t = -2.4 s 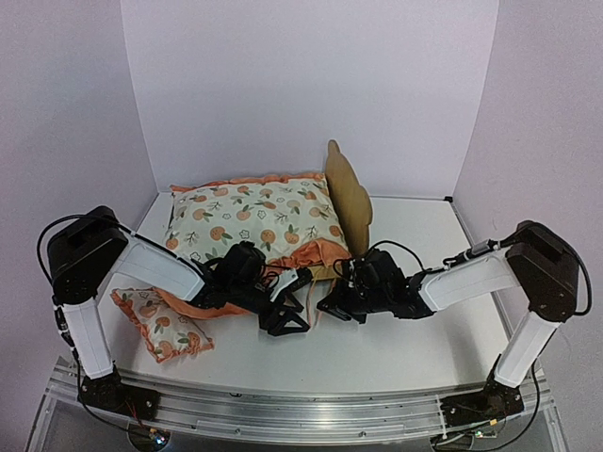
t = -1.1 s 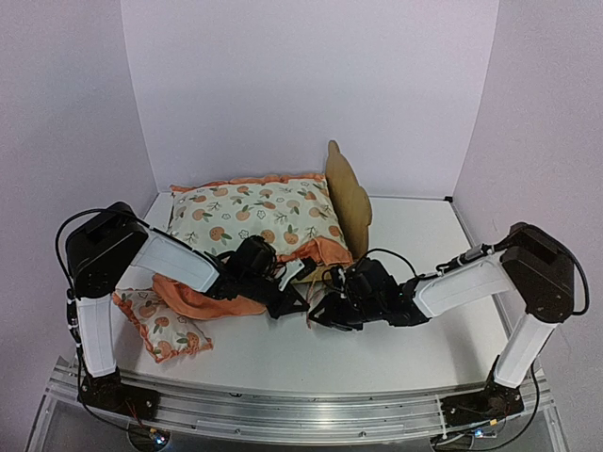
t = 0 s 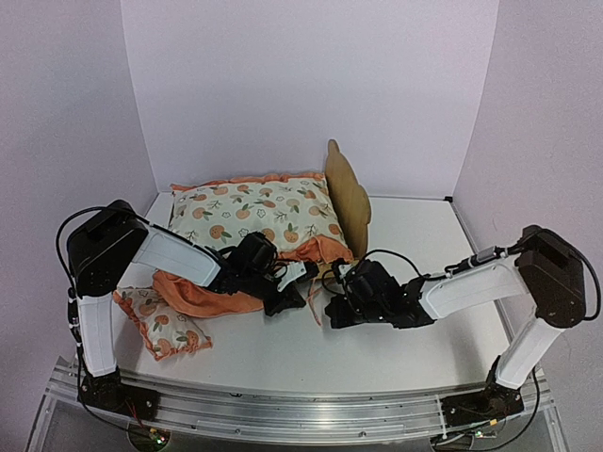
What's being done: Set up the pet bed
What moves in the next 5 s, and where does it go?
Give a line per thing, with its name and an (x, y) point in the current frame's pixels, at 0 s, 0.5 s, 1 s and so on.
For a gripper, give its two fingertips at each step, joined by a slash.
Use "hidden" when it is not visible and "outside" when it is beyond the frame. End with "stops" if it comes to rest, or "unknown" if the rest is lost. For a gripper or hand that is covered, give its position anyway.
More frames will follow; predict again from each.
robot's left gripper: (303, 305)/(303, 305) (301, 308)/(301, 308) (300, 308)/(300, 308) (301, 307)/(301, 307) (300, 306)/(300, 306) (300, 306)/(300, 306) (297, 299)/(303, 310) (301, 283)/(314, 292) (308, 276)/(318, 279) (309, 276)/(315, 277) (307, 283)/(313, 284)
robot's right gripper: (327, 311)/(327, 311) (314, 317)/(325, 314) (312, 317)/(326, 313) (304, 313)/(318, 307) (313, 313)/(314, 313) (329, 299)/(329, 299) stops

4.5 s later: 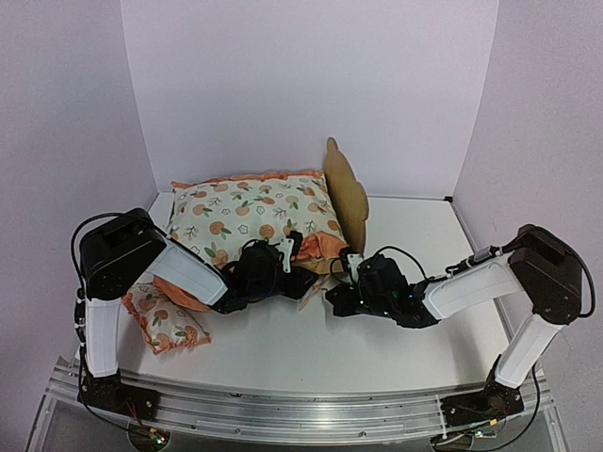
robot's left gripper: (309, 275)/(315, 277) (306, 283)/(312, 284) (311, 279)/(320, 281) (314, 280)/(317, 281) (316, 279)/(316, 279) (313, 288)/(313, 288) (299, 292)/(304, 299) (294, 271)/(299, 276) (299, 280)/(302, 287) (297, 271)/(297, 287) (301, 270)/(299, 286)
robot's right gripper: (328, 295)/(328, 295) (327, 295)/(327, 295) (328, 295)/(328, 295) (327, 295)/(327, 295) (324, 271)/(324, 271) (312, 277)/(313, 277) (308, 276)/(308, 276) stops

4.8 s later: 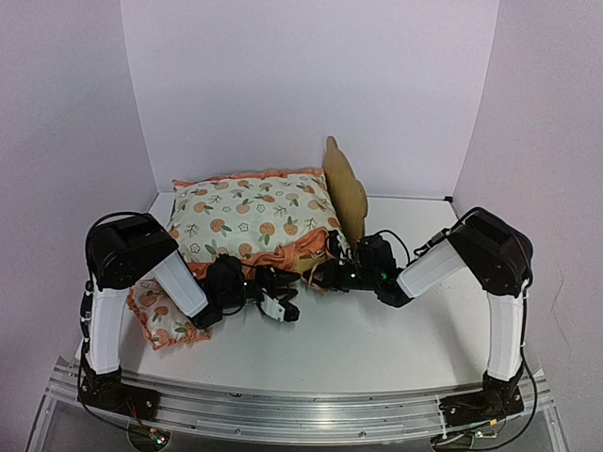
robot's left gripper: (298, 275)/(296, 290) (303, 273)/(301, 284) (304, 274)/(304, 274) (303, 275)/(303, 275) (304, 275)/(304, 275) (304, 275)/(304, 275) (298, 281)/(298, 281) (295, 280)/(295, 280) (292, 288)/(286, 304) (277, 247)/(280, 277) (274, 261)/(275, 264)
robot's right gripper: (305, 275)/(305, 275) (305, 274)/(305, 274) (307, 273)/(307, 273) (310, 275)/(312, 276) (315, 283)/(326, 286) (318, 287)/(319, 287) (370, 269)/(370, 269) (377, 258)/(377, 258) (382, 279)/(391, 282) (336, 241)/(357, 238) (329, 245)/(329, 245)

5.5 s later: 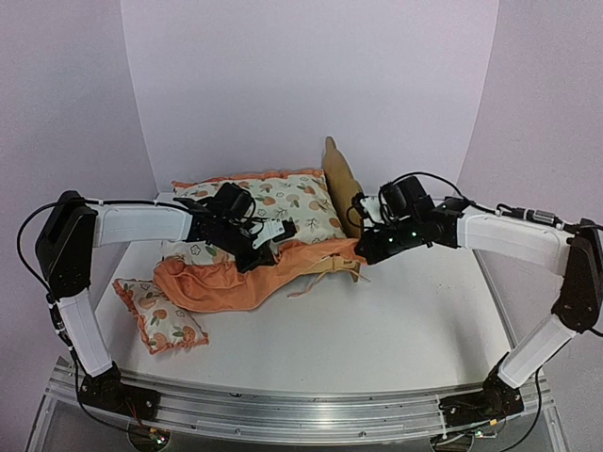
wooden pet bed frame: (272, 230) (272, 230) (272, 230) (304, 234) (326, 236) (335, 238) (324, 245) (298, 248) (290, 242) (301, 239) (306, 235)
orange-print ruffled mattress: (250, 235) (254, 237) (254, 237) (294, 245) (319, 250) (328, 255) (319, 259) (299, 252) (294, 248) (305, 249) (308, 245)
small orange-print pillow: (160, 315) (160, 315) (160, 315) (194, 334) (241, 354) (281, 372) (329, 385) (391, 349) (423, 290) (437, 264) (441, 252)
robot's left gripper: (273, 262)/(273, 263) (272, 250)/(274, 272) (232, 184)/(250, 197) (198, 178)/(219, 190) (200, 169)/(219, 182) (214, 204)/(230, 215) (216, 246)/(226, 259) (214, 265)/(219, 283) (225, 293)/(228, 312) (276, 286)/(277, 307) (243, 184)/(257, 209)
robot's right gripper: (356, 251)/(357, 251) (368, 286)/(385, 274) (352, 204)/(375, 199) (399, 213)/(407, 212) (445, 209)/(465, 212) (436, 269)/(452, 273) (408, 265)/(423, 269) (365, 235)/(379, 238) (316, 206)/(329, 210) (347, 190)/(369, 191) (396, 248)/(421, 249)

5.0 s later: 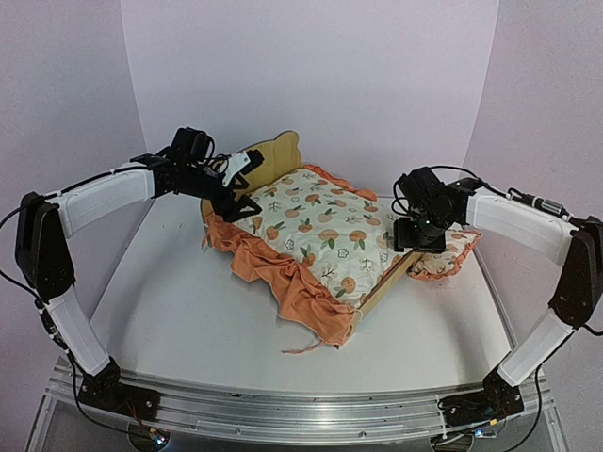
wooden pet bed frame: (306, 235) (297, 232) (294, 232) (294, 232) (293, 232) (293, 232) (293, 232) (293, 232) (294, 233) (277, 239) (255, 246)
orange-print ruffled mattress: (309, 245) (297, 241) (293, 240) (293, 240) (291, 240) (291, 240) (292, 240) (292, 240) (295, 243) (286, 251) (276, 259)
small orange-print pillow: (442, 252) (433, 253) (430, 254) (430, 254) (430, 254) (430, 254) (430, 254) (430, 254) (430, 252) (406, 236) (378, 217)
robot's left gripper: (248, 189)/(261, 213) (198, 165)/(220, 184) (181, 141)/(204, 158) (195, 165)/(208, 178) (193, 194)/(201, 208) (184, 189)/(195, 204) (177, 168)/(194, 181) (175, 163)/(193, 177) (176, 163)/(193, 177) (222, 157)/(236, 182) (290, 232)/(291, 265)
robot's right gripper: (396, 246)/(421, 248) (395, 263)/(408, 265) (391, 256)/(412, 261) (378, 243)/(395, 249) (360, 232)/(374, 236) (366, 235)/(383, 240) (382, 236)/(403, 241) (383, 243)/(403, 248) (393, 253)/(399, 256) (395, 250)/(399, 251) (357, 227)/(376, 231)

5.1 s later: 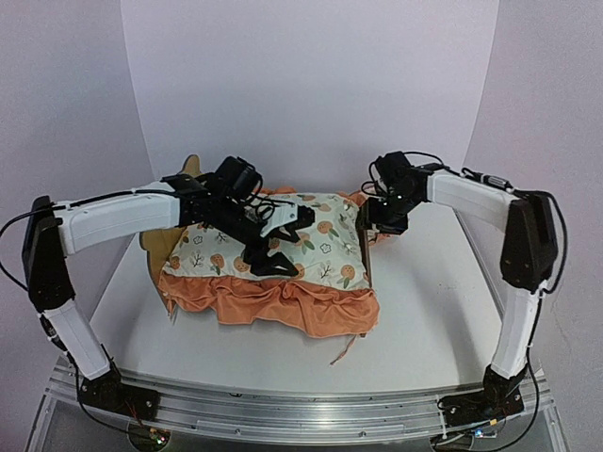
orange-print ruffled mattress: (274, 260) (274, 260) (274, 259) (274, 258) (269, 253) (269, 252) (269, 251) (269, 251) (270, 250) (270, 249) (273, 243)
robot's left gripper: (298, 242)/(297, 274) (343, 297)/(339, 316) (344, 285)/(344, 285) (337, 264)/(337, 264) (333, 262)/(333, 262) (328, 256)/(326, 280) (303, 274)/(297, 302) (302, 292)/(293, 326) (298, 296)/(296, 319) (295, 304)/(294, 310) (305, 294)/(305, 297)
robot's right gripper: (361, 227)/(380, 231) (385, 277)/(404, 280) (388, 294)/(406, 298) (370, 320)/(390, 320) (370, 307)/(370, 307) (350, 272)/(350, 272) (351, 266)/(352, 266) (354, 271)/(362, 274) (366, 270)/(381, 275) (372, 305)/(388, 305) (340, 339)/(353, 332)

